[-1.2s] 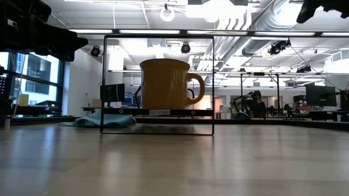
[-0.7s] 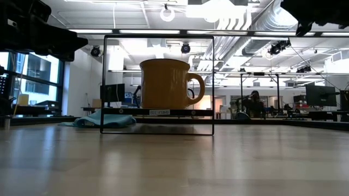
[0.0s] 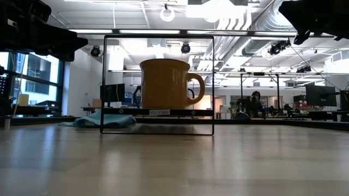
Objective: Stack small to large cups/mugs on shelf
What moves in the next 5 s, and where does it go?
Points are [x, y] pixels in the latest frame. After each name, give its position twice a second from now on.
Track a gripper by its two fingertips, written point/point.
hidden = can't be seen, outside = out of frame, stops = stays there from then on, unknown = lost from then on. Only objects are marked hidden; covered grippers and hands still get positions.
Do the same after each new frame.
robot's right gripper: [281, 5]/[279, 8] [273, 33]/[272, 35] [281, 39]/[278, 41] [282, 42]/[278, 44] stops

